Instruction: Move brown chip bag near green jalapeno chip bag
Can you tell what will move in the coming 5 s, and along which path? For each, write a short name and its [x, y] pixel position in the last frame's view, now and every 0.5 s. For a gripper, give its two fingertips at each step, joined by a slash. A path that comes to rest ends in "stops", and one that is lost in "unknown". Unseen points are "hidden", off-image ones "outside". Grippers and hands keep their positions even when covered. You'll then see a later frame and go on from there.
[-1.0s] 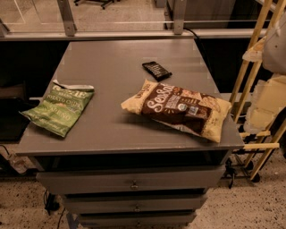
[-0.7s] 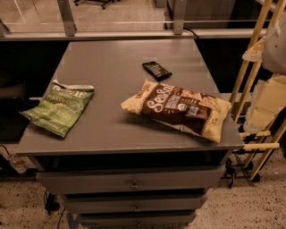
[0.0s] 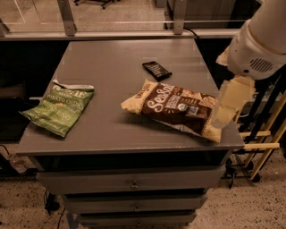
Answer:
brown chip bag: [180, 110] [180, 110] [180, 110] [179, 109] [178, 107] [174, 100] [171, 88] [146, 83] [111, 75] [83, 71] [62, 65]
robot gripper: [218, 126]/[217, 62] [205, 127]/[206, 71] [193, 128]/[195, 79] [183, 126]/[186, 88] [179, 116]/[181, 97] [179, 101]/[180, 92] [180, 88]/[181, 80] [156, 83]/[157, 74] [122, 75]/[123, 67] [95, 70]/[95, 62] [74, 64]/[74, 57]

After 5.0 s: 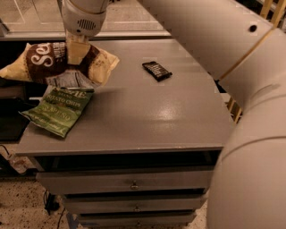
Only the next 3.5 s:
brown chip bag: [62, 65] [56, 66] [56, 67] [65, 81] [67, 85] stops
robot gripper: [74, 64]/[74, 57] [68, 65]/[69, 57] [68, 66]/[69, 58] [68, 72]/[67, 57] [71, 83]/[68, 50] [79, 80]/[75, 46] [98, 73]/[92, 38] [124, 74]/[116, 39]

